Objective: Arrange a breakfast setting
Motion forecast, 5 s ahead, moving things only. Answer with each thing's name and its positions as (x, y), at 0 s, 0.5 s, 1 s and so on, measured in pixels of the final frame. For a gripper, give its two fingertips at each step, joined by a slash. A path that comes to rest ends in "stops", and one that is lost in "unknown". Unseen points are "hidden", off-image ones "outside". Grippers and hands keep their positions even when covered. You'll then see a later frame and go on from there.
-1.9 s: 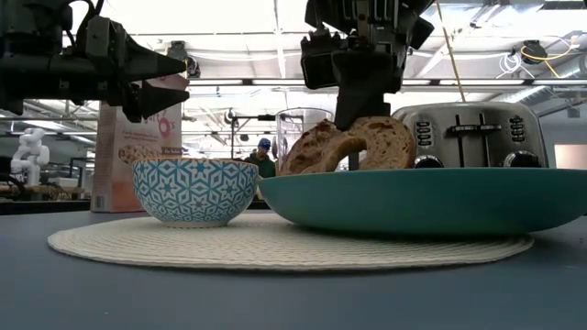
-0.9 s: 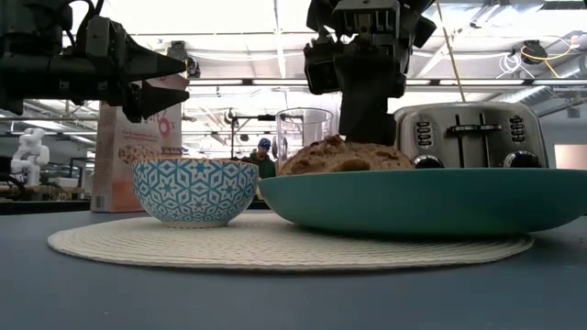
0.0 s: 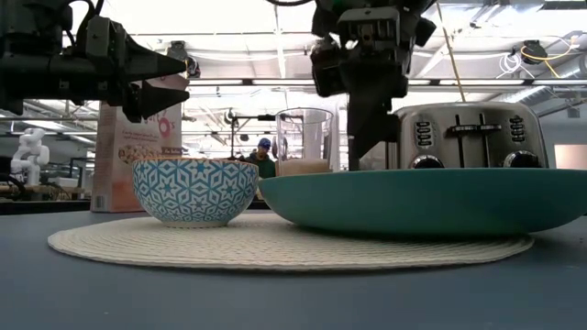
robot's right gripper: (349, 135)/(354, 152) (387, 65)/(389, 88) outside/(440, 42) outside/(473, 32) outside/(539, 15) outside outside outside outside outside outside

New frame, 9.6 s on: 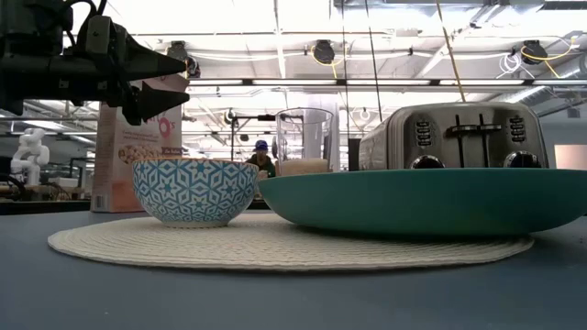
red apple: hidden (525, 2) (475, 11) (452, 66) (453, 101) (451, 132) (444, 161) (442, 168) stops
robot's right gripper: outside outside/(521, 16) outside/(455, 32) (437, 44)/(417, 86) (447, 86)/(425, 120) (444, 119)/(420, 147) (435, 163)/(412, 182) (437, 170)/(413, 187) (437, 170)/(413, 187) (439, 172)/(413, 188) (446, 183)/(415, 198)

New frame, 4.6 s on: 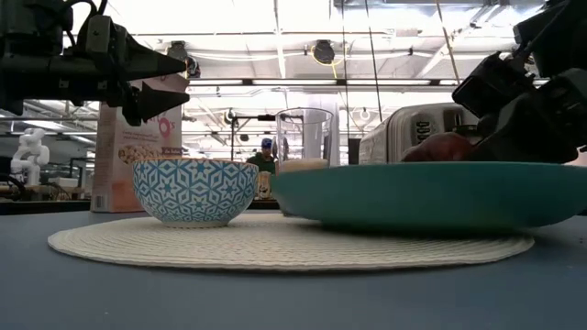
red apple: (443, 169) (443, 170) (444, 172) (440, 175) (433, 180) (426, 184) (423, 186) stops
robot's left gripper: (190, 97)/(185, 67) (190, 97)/(185, 66) (190, 97)/(185, 66) (190, 96)/(185, 65) (190, 96)/(185, 65) (214, 51)/(212, 13) (250, 58)/(267, 32) (261, 89)/(286, 54) (257, 98)/(282, 64) (272, 108)/(304, 78) (287, 118)/(324, 102)
robot's right gripper: (441, 177)/(414, 193) (446, 182)/(414, 198) (441, 162)/(407, 182) (437, 86)/(399, 118) outside/(408, 27) outside outside outside outside outside outside

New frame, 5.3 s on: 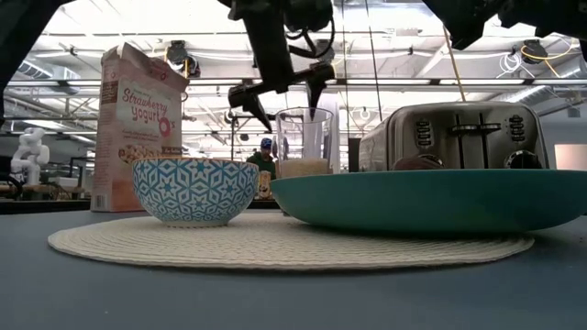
robot's left gripper: (273, 130)/(313, 118) (265, 142)/(303, 134) (260, 154)/(297, 148) (260, 157)/(295, 150) (260, 157)/(295, 151) (265, 156)/(290, 152) (272, 163)/(296, 158) (273, 162)/(297, 156) (275, 161)/(294, 157) (279, 160)/(291, 157) (281, 160)/(289, 158)

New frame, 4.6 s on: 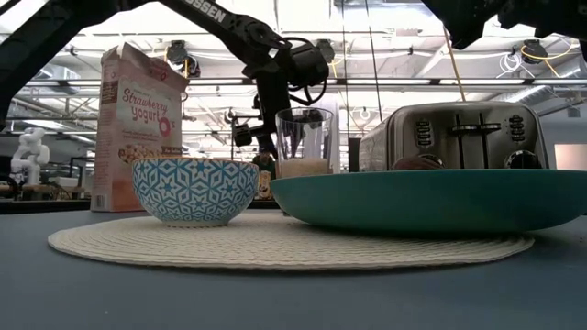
spoon with teal handle: hidden hidden hidden hidden hidden (294, 148) (297, 127) (279, 109) (255, 94) (232, 88) (171, 97)
robot's left gripper: (280, 160)/(291, 157) (281, 160)/(289, 158) (283, 159)/(287, 158) (284, 158)/(285, 158) (287, 157)/(288, 157) (294, 140)/(295, 140) (299, 113)/(300, 113) (291, 104)/(293, 104) (265, 84)/(266, 84) (244, 74)/(245, 75) (190, 73)/(192, 73)

